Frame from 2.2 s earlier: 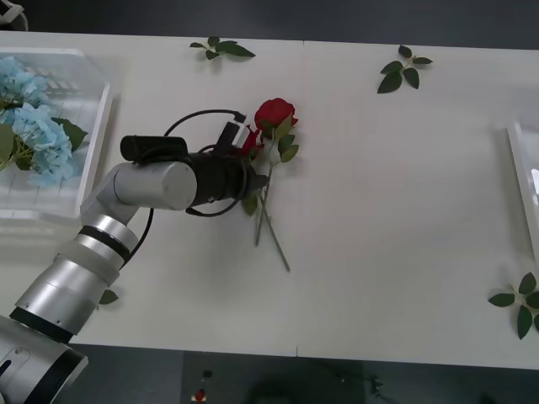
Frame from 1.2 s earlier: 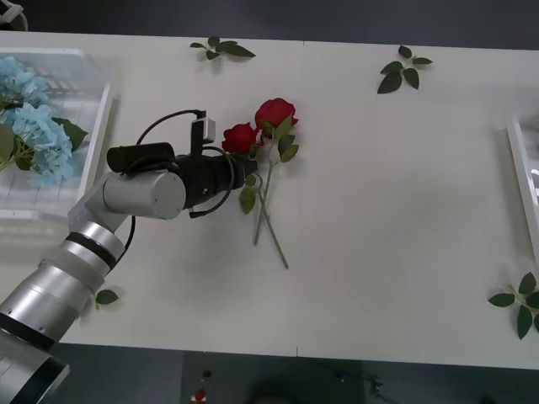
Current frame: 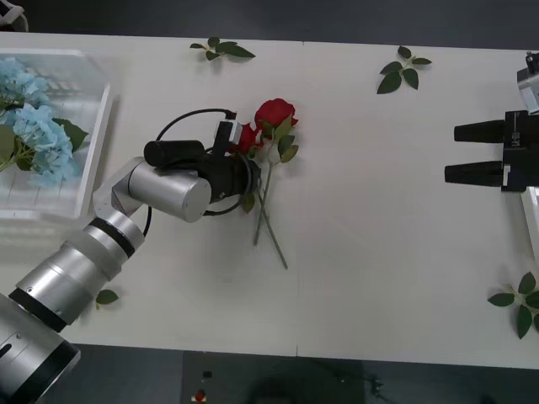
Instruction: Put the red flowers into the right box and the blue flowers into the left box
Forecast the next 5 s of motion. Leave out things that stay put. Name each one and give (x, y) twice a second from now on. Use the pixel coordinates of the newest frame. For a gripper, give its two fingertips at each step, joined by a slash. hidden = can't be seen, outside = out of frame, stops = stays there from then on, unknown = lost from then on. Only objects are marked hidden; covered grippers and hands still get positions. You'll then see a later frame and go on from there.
red rose: (254, 187) (253, 186) (227, 197) (209, 208) (194, 218) (180, 228) (174, 232) (174, 232) (174, 232) (173, 232) (167, 235)
robot's left gripper: (258, 172)/(240, 168) (248, 169)/(248, 169) (236, 172)/(236, 171) (179, 196)/(178, 196) (196, 197)/(178, 195) (175, 194)/(139, 209) (192, 176)/(151, 201) (199, 219)/(158, 245) (185, 218)/(145, 245) (166, 207)/(131, 234) (145, 211)/(138, 217)
robot's right gripper: (446, 169)/(454, 134) (438, 186)/(436, 145) (438, 185)/(436, 144) stops

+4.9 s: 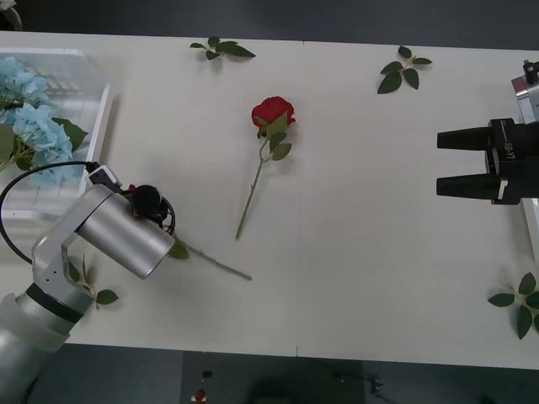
red rose: (169, 232) (182, 231) (199, 186) (211, 134) (274, 117) (326, 83) (363, 75) (393, 90) (404, 98) (405, 100) hidden
robot's left gripper: (146, 211)/(135, 218) (168, 208)/(160, 214) (185, 146)/(176, 151) (204, 95)/(194, 90) (292, 90)/(281, 82) (334, 49)/(323, 45) (370, 23)/(357, 18) (403, 53)/(391, 47) (417, 65)/(405, 60) (417, 65)/(405, 60) (399, 91)/(361, 72)
robot's right gripper: (437, 182)/(437, 141) (437, 181)/(437, 141) (438, 179)/(437, 139) (440, 180)/(436, 140) (441, 183)/(436, 143) (433, 183)/(429, 143) (406, 201)/(401, 163) (377, 204)/(377, 169) (361, 200)/(365, 172) (362, 186)/(363, 186) (362, 186)/(363, 186)

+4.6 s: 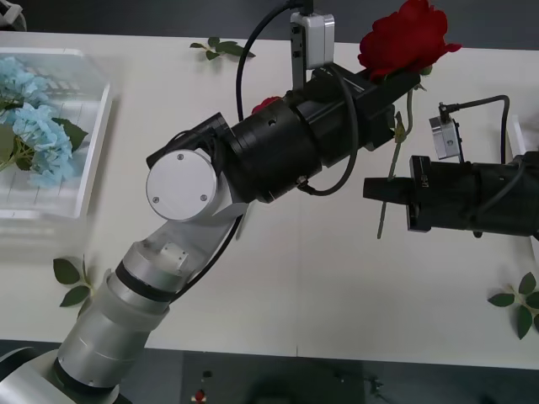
red rose: (405, 100) hidden hidden hidden hidden hidden hidden (526, 159) stops
red rose: (266, 157) (266, 157) (266, 157) (266, 157) (266, 157) (263, 159) (256, 164) (240, 179) (221, 196) stops
robot's left gripper: (416, 65)/(405, 61) (375, 108)/(336, 87) (221, 129)/(196, 114) (233, 118)/(204, 111) (266, 146)/(233, 137) (274, 178)/(255, 171) (260, 181)/(260, 181) (227, 205)/(227, 205) (225, 219)/(200, 208) (234, 177)/(196, 163) (252, 191)/(217, 174)
robot's right gripper: (362, 186)/(363, 186) (363, 186)/(363, 185) (473, 150)/(473, 149) outside outside outside outside outside outside (497, 141)/(517, 122) (477, 155)/(479, 133)

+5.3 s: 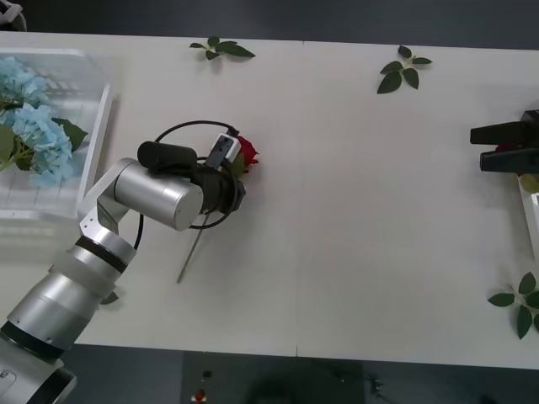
red rose: (221, 196) (237, 180) (228, 126) (238, 84) (322, 90) (390, 94) (391, 94) (392, 94) (388, 91) (383, 89) (413, 84)
robot's left gripper: (240, 190)/(223, 182) (244, 165)/(243, 165) (255, 91)/(254, 91) (253, 56)/(253, 56) (361, 48)/(360, 48) (407, 72)/(407, 72) (408, 73)/(407, 73) (404, 67)/(403, 67) (401, 63)/(400, 63) (405, 62)/(393, 66) (323, 103)/(306, 99)
robot's right gripper: (482, 158)/(472, 136) (467, 162)/(454, 141) (470, 161)/(454, 140) (457, 158)/(436, 138) (430, 164)/(409, 144) (399, 172)/(385, 152) (382, 188)/(370, 168) (368, 192)/(357, 173) (357, 192)/(356, 189) (357, 190)/(356, 189) (365, 180)/(365, 180)

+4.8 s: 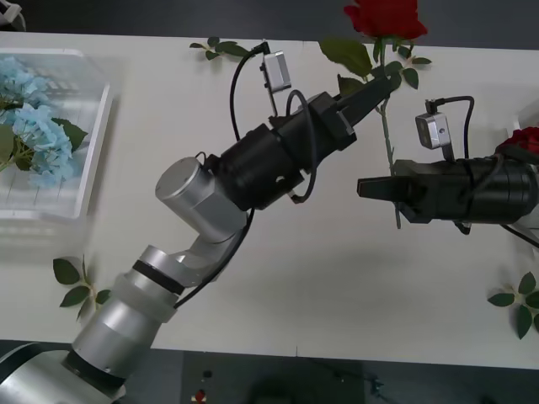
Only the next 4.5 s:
red rose: (380, 88) (463, 76) hidden hidden hidden hidden hidden hidden hidden hidden
robot's left gripper: (390, 77)/(366, 85) (227, 111)/(211, 93) (136, 136)/(124, 122) (176, 173)/(165, 142) (220, 172)/(207, 133) (224, 175)/(212, 136) (223, 169)/(209, 132) (215, 154)/(198, 124) (210, 152)/(194, 123) (210, 152)/(194, 123)
robot's right gripper: (357, 186)/(357, 186) (429, 159)/(429, 158) outside outside outside outside outside outside (470, 201)/(458, 169) (424, 196)/(412, 159)

